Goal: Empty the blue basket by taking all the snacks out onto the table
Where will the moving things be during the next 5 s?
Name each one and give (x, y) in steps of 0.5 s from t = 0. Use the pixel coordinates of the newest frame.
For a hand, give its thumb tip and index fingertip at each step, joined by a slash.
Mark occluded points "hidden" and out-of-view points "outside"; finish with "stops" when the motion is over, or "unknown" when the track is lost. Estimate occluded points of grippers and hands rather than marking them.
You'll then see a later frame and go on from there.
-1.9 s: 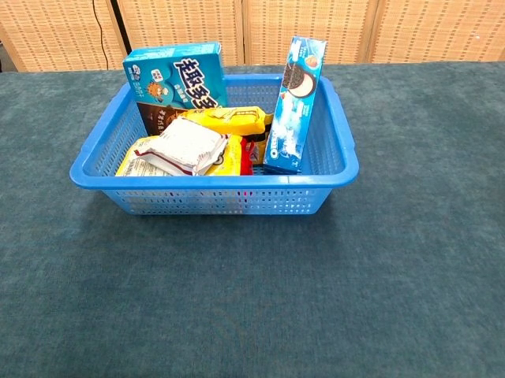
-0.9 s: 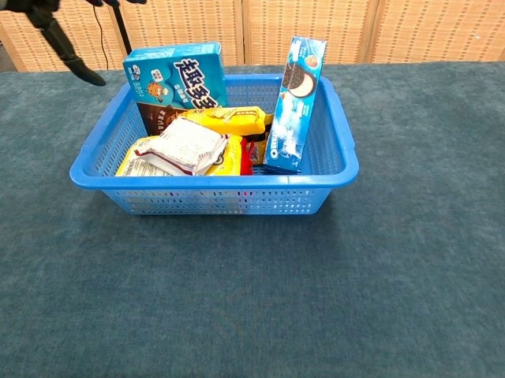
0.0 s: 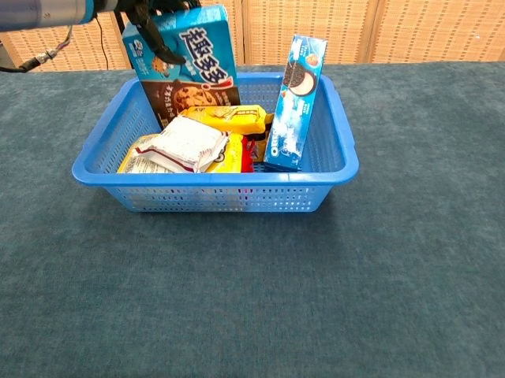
blue and brown cookie box: (185, 68) (75, 8) (51, 60) (71, 96) stops
long blue Oreo box: (296, 103) (296, 103) (296, 103) (296, 103) (296, 103) (296, 103) (296, 103) (296, 94) (302, 61) (349, 35) (442, 49)
right robot hand: outside outside outside outside (448, 24)/(455, 1) (378, 26)/(374, 12) (333, 56)/(327, 34) (307, 52)/(309, 29) (304, 38)/(312, 15) outside outside

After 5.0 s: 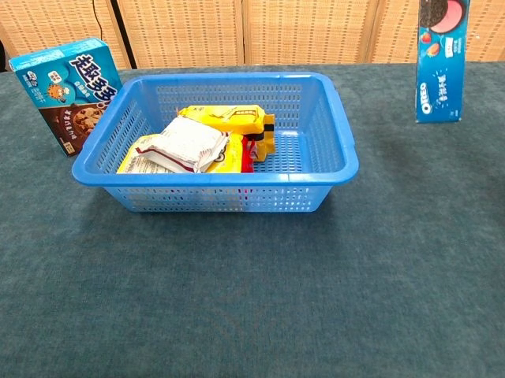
long blue Oreo box: (442, 49) (396, 112) stops
small white snack packet: (185, 145) (185, 145) (185, 145) (185, 145) (185, 145) (185, 139) (133, 90) (20, 145) (31, 223) stops
left robot hand: outside outside (49, 133)/(108, 32) (119, 156)/(184, 73) (170, 168)/(227, 91) (182, 151)/(211, 118) (128, 107)/(158, 66) (3, 161)/(42, 112) (12, 190)/(59, 118) (97, 129)/(145, 33) (180, 128)/(218, 52)

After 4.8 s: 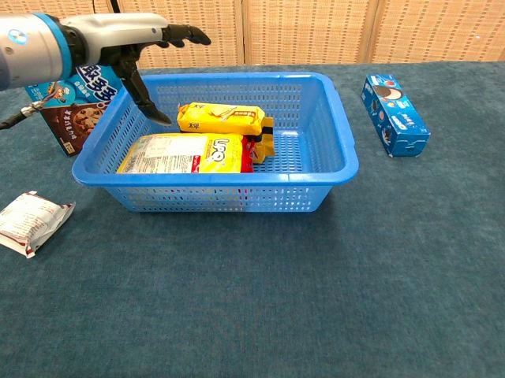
yellow cracker pack with black stripe: (225, 132) (225, 132) (225, 130) (222, 128) (216, 87) (170, 45) (49, 109) (29, 170) (30, 179) stops
left robot hand: (170, 123)/(209, 43) (196, 136)/(232, 67) (210, 133)/(237, 78) (215, 132)/(229, 104) (209, 92)/(221, 58) (158, 52)/(171, 6) outside (36, 137)/(69, 55) (125, 155)/(176, 79) (159, 178)/(215, 112) (175, 180)/(220, 123)

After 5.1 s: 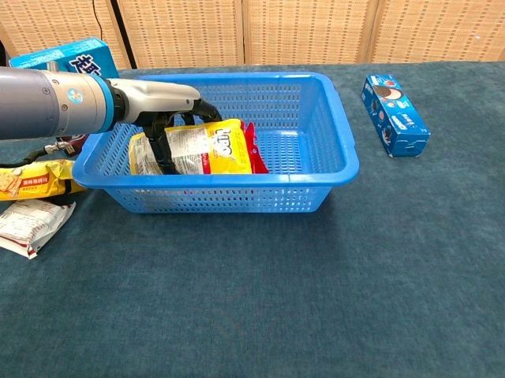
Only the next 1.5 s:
yellow and red Lipo bag: (196, 158) (182, 115) (73, 61) (2, 110)
left robot hand: (178, 180)/(220, 124) (168, 134)/(199, 72) (73, 68)/(99, 0) outside

